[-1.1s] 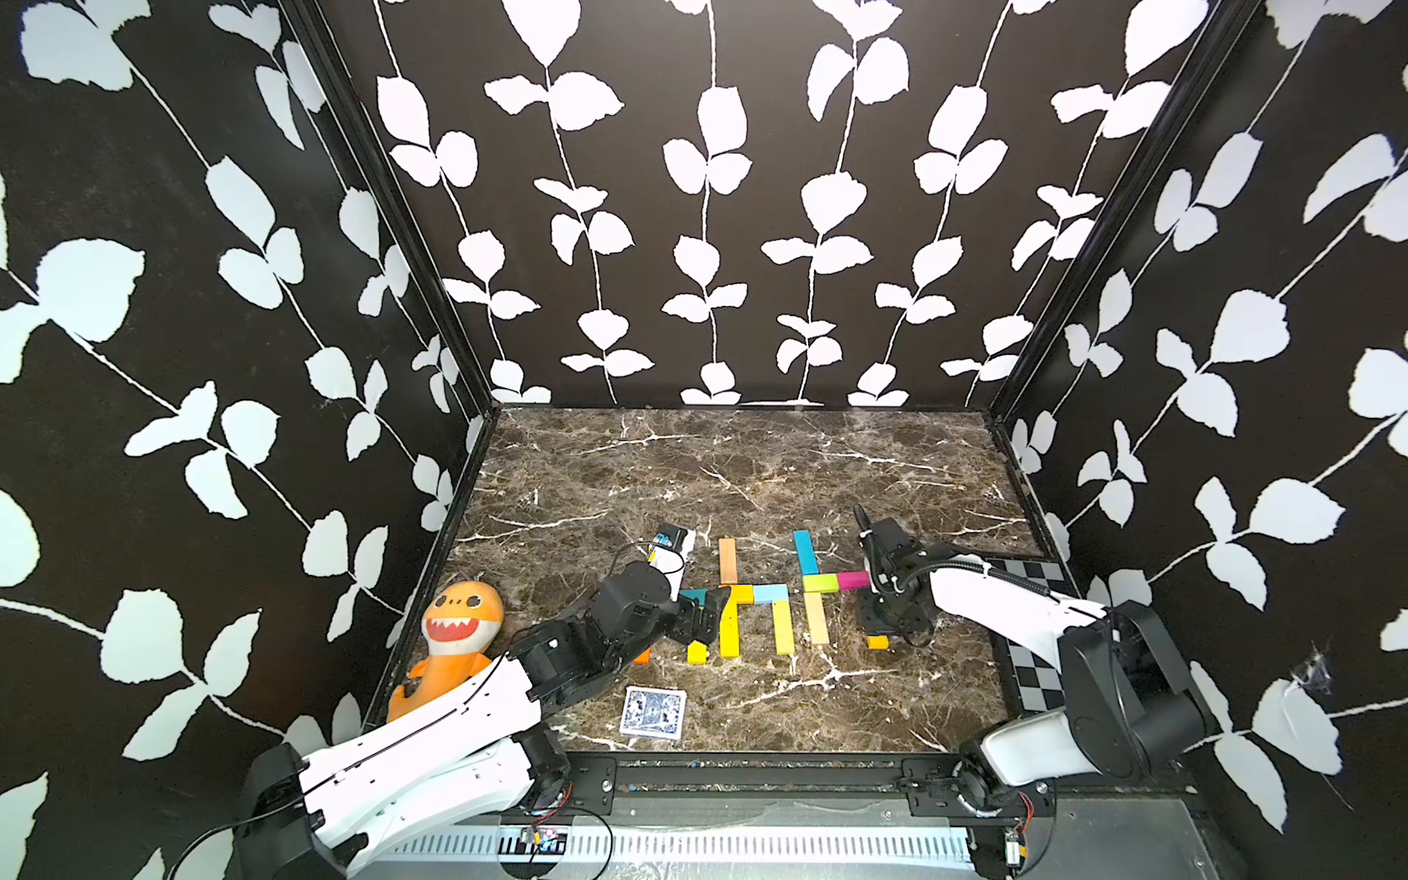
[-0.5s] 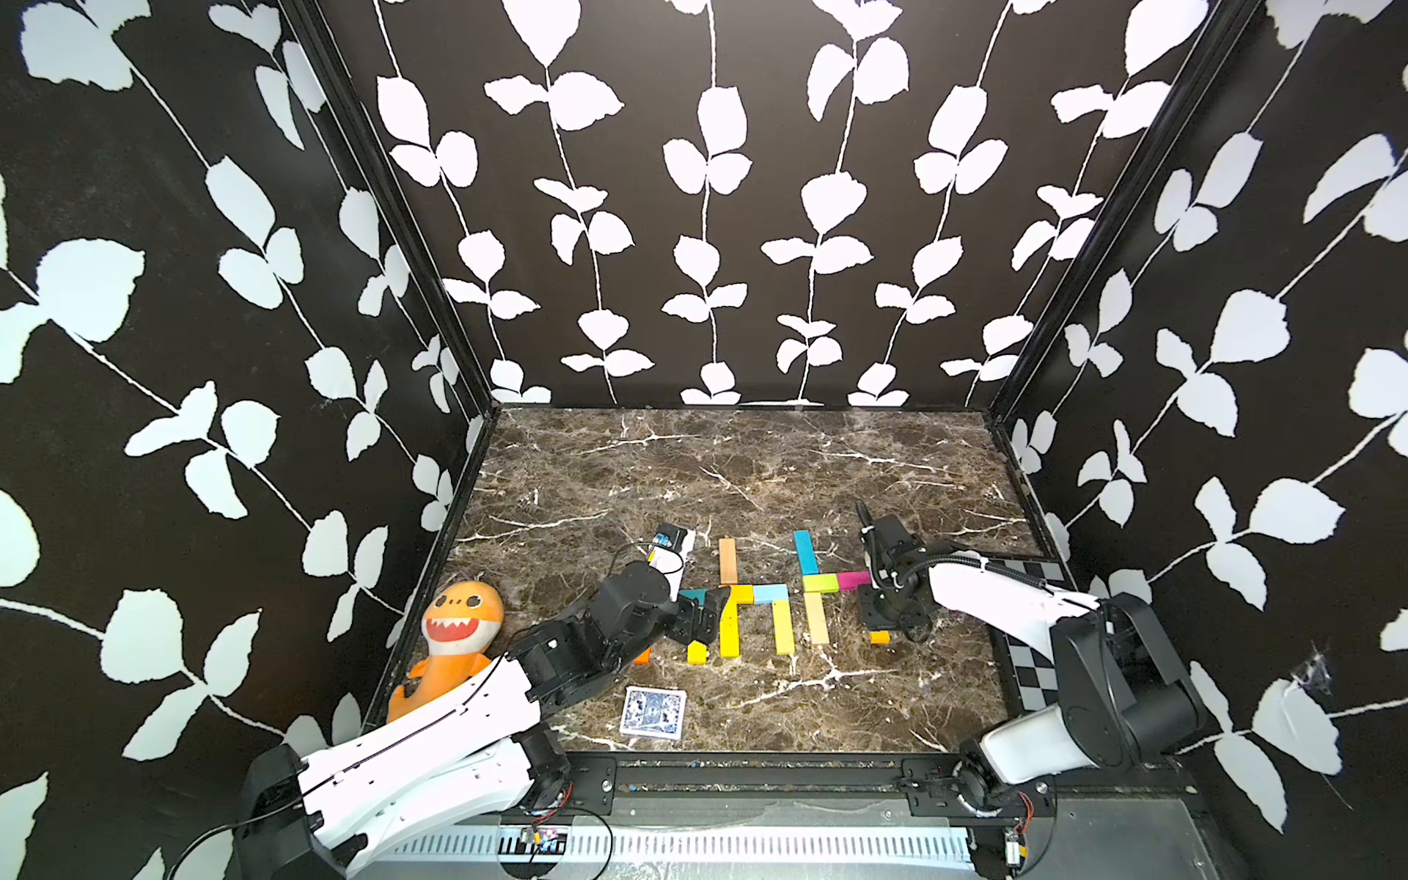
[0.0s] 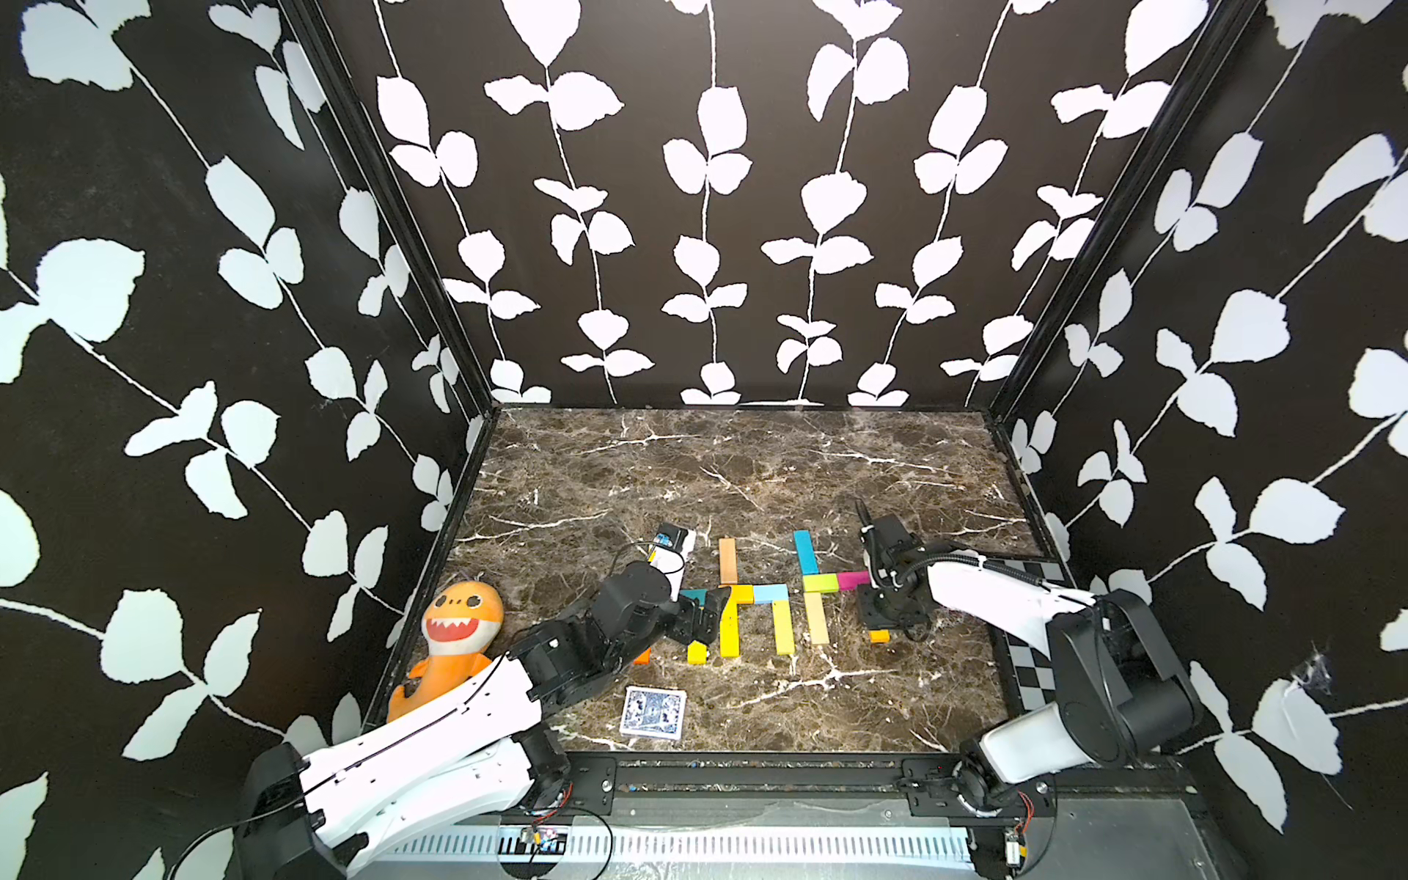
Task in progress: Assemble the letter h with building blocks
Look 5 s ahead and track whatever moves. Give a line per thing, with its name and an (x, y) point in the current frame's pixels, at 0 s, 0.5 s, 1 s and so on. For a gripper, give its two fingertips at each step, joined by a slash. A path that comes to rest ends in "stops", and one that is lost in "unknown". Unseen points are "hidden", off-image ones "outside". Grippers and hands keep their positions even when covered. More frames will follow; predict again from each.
robot's left gripper: (675, 569)/(728, 590) (676, 570)/(729, 591) (677, 570)/(730, 592) (677, 570)/(730, 592) (678, 570)/(731, 590) (678, 569)/(731, 590) (678, 569)/(731, 590) (675, 544)/(732, 561) (594, 477)/(653, 476) (533, 500)/(584, 502) (540, 543)/(592, 544)
robot's right gripper: (865, 620)/(878, 620) (864, 619)/(877, 620) (857, 615)/(882, 616) (846, 607)/(879, 616) (847, 641)/(881, 655) (844, 641)/(878, 655) (840, 630)/(873, 644) (835, 569)/(874, 583) (840, 526)/(881, 545) (848, 519)/(892, 538) (853, 514)/(899, 531)

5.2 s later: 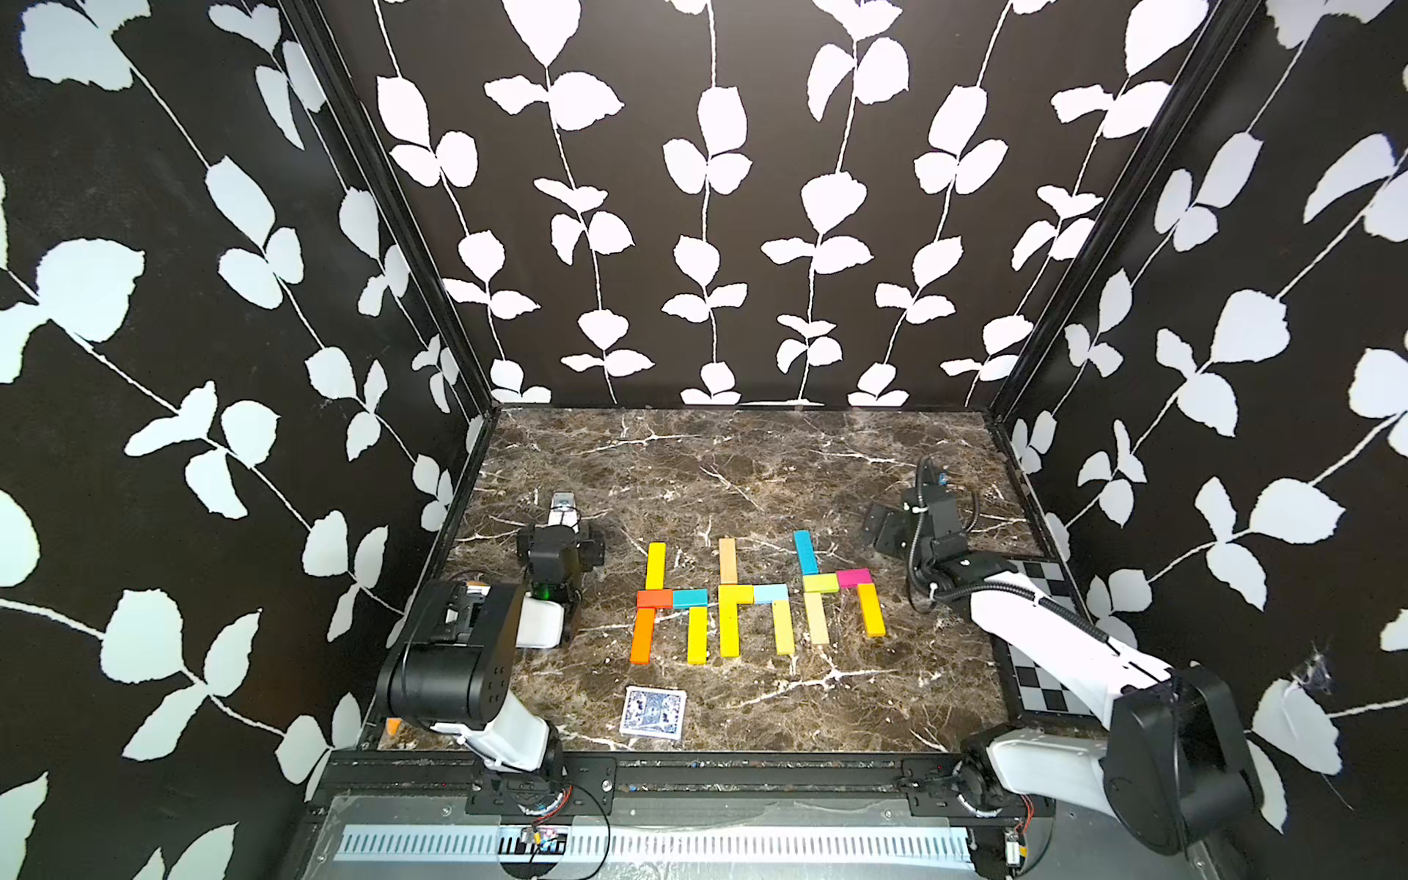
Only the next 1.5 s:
robot's right gripper: (868, 511)/(917, 529) (922, 521)/(978, 531) (912, 535)/(965, 540) (913, 528)/(965, 533)

